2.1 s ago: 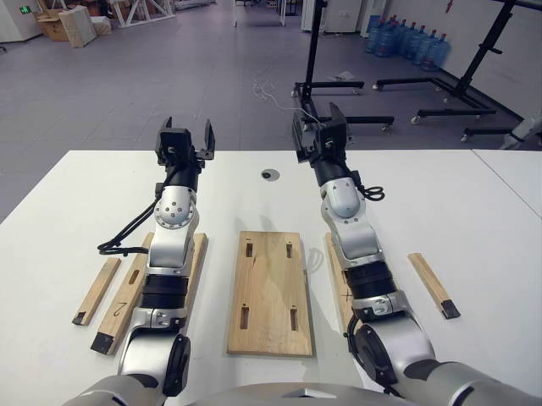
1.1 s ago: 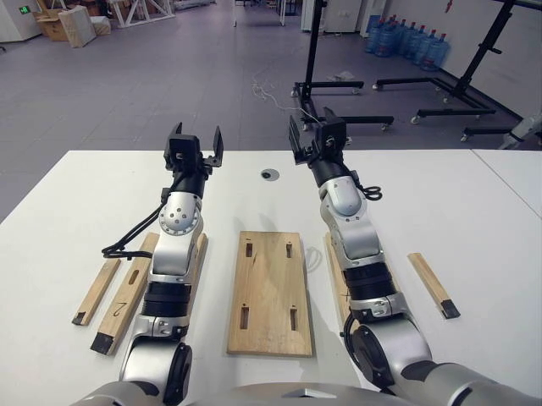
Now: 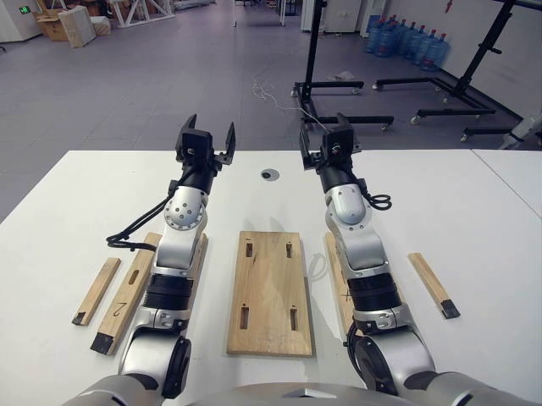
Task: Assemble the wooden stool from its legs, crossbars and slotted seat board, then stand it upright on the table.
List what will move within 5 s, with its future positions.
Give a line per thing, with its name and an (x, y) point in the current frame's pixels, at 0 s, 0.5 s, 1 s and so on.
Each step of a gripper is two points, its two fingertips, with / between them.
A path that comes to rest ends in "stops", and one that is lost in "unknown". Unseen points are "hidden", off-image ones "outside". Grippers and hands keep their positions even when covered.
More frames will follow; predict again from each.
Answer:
short wooden crossbar: (434, 285) (434, 285) (434, 285) (434, 285) (434, 285) (423, 285) (363, 189) (299, 122) (238, 161) (235, 167) (215, 167)
left gripper: (196, 114)/(233, 122) (191, 124)/(228, 130) (186, 134)/(224, 138) (183, 144)/(221, 145) (188, 154)/(226, 153) (185, 158)/(224, 157) (211, 153)/(241, 149) (234, 150)/(257, 145) (246, 159)/(264, 154) (252, 163)/(262, 162) (227, 159)/(237, 155)
right gripper: (302, 121)/(339, 113) (332, 147)/(366, 139) (362, 172)/(394, 166) (391, 207)/(420, 201) (418, 279)/(443, 271) (431, 309)/(443, 302) (370, 218)/(382, 209) (308, 154)/(319, 143) (256, 187)/(263, 174) (259, 193)/(267, 178) (263, 200)/(274, 182)

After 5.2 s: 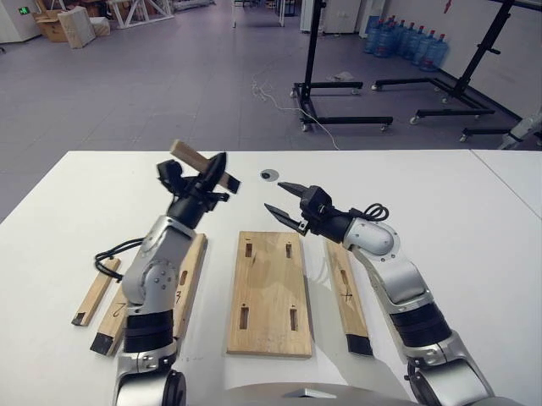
short wooden crossbar: (205, 167) (143, 198) (123, 231) (117, 248) (116, 251) (117, 253) (116, 255) (118, 254) (119, 254) (122, 257) (130, 258)
wooden leg marked 2: (129, 293) (129, 293) (129, 293) (129, 293) (129, 293) (129, 293) (129, 293) (130, 293) (130, 293) (133, 293) (141, 292)
left gripper: (215, 156)/(225, 152) (157, 187)/(166, 186) (136, 220)/(144, 220) (127, 237)/(135, 237) (126, 240)/(134, 240) (128, 242)/(135, 242) (126, 244)/(134, 244) (128, 243)/(136, 243) (130, 242)/(137, 242) (133, 246)/(140, 246) (140, 246)/(148, 246)
right gripper: (264, 204)/(278, 184) (316, 164)/(345, 152) (335, 150)/(368, 145) (333, 149)/(366, 144) (325, 149)/(358, 143) (322, 151)/(354, 144) (329, 145)/(361, 140) (331, 143)/(364, 139) (331, 144)/(364, 140) (330, 144)/(362, 140) (329, 140)/(362, 136)

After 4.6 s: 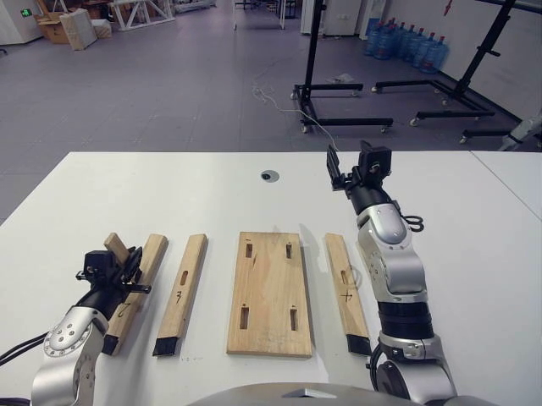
short wooden crossbar: (123, 258) (131, 258) (137, 255) (141, 254) (138, 251) (137, 249) stops
wooden leg marked 2: (134, 293) (142, 292) (144, 288) (145, 286) (143, 283) (142, 282) stops
left gripper: (134, 247)/(141, 247) (141, 246)/(149, 246) (147, 243)/(154, 244) (150, 242)/(158, 243) (147, 240)/(155, 240) (142, 213)/(153, 214) (136, 186)/(152, 188) (134, 171)/(153, 174) (130, 168)/(149, 170) (94, 220)/(116, 222) (90, 269)/(115, 272)

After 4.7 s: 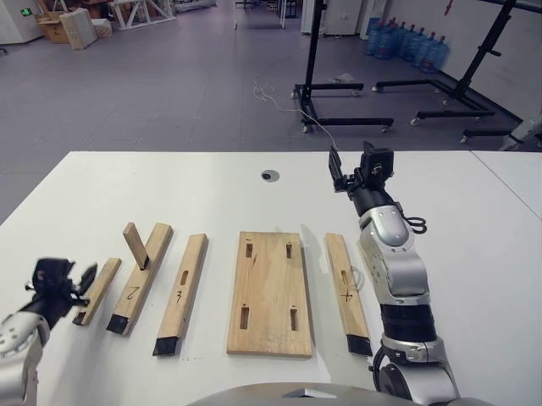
short wooden crossbar: (136, 246) (138, 246) (139, 246) (137, 247) (141, 214) (156, 190) (175, 185) (194, 180) (217, 181) (243, 187) (263, 196)
wooden leg marked 2: (140, 278) (143, 278) (146, 278) (144, 278) (157, 244) (184, 217) (214, 210) (245, 203) (269, 199) (290, 195) (307, 197)
left gripper: (75, 262)/(97, 264) (101, 274)/(127, 277) (127, 286)/(157, 291) (124, 285)/(150, 289) (141, 252)/(164, 254) (169, 228)/(190, 232) (196, 223)/(215, 232) (224, 219)/(240, 232) (225, 218)/(241, 232) (210, 218)/(226, 230) (197, 219)/(212, 230)
right gripper: (332, 145)/(365, 141) (329, 150)/(362, 145) (327, 155)/(360, 150) (326, 155)/(359, 150) (311, 150)/(340, 144) (296, 148)/(315, 141) (284, 153)/(293, 146) (273, 158)/(272, 150) (275, 164)/(272, 154) (287, 171)/(287, 156) (295, 181)/(297, 163)

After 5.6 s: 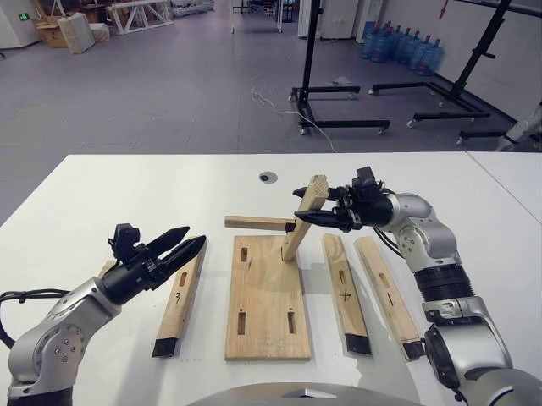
wooden leg marked 1: (392, 298) (392, 298) (392, 298) (392, 298) (392, 298) (393, 297) (395, 294) (401, 135) (299, 224) (252, 225) (245, 243)
left gripper: (190, 227)/(206, 236) (191, 227)/(210, 236) (142, 232)/(166, 237) (94, 261)/(126, 261) (118, 251)/(152, 249) (132, 262)/(166, 258) (143, 253)/(176, 252) (153, 227)/(185, 234) (207, 227)/(224, 251) (239, 221)/(253, 242) (249, 223)/(260, 242)
right gripper: (294, 213)/(293, 192) (296, 209)/(293, 191) (316, 199)/(320, 178) (354, 184)/(369, 178) (365, 262)/(399, 265) (375, 286)/(406, 285) (382, 293)/(406, 290) (390, 146)/(410, 145) (304, 247)/(310, 227) (261, 250)/(268, 231) (256, 267)/(262, 244)

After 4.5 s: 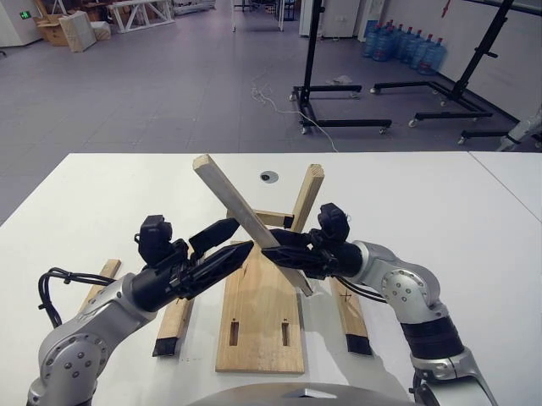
wooden leg marked 1: (252, 225) (245, 243) (233, 239) (212, 226) (169, 207) (183, 215) (194, 219) (204, 223) stops
left gripper: (239, 221)/(253, 242) (249, 223)/(260, 242) (242, 219)/(252, 233) (223, 211)/(232, 221) (186, 194)/(194, 208) (201, 205)/(206, 225) (211, 211)/(214, 231) (222, 216)/(222, 237) (227, 219)/(227, 239) (226, 217)/(226, 236) (224, 216)/(224, 235)
right gripper: (261, 250)/(268, 231) (256, 267)/(262, 244) (259, 267)/(260, 242) (268, 255)/(263, 224) (290, 210)/(287, 164) (308, 165)/(307, 124) (307, 167)/(307, 125) (306, 168)/(306, 127) (303, 183)/(302, 142) (298, 207)/(296, 169) (297, 204)/(296, 168)

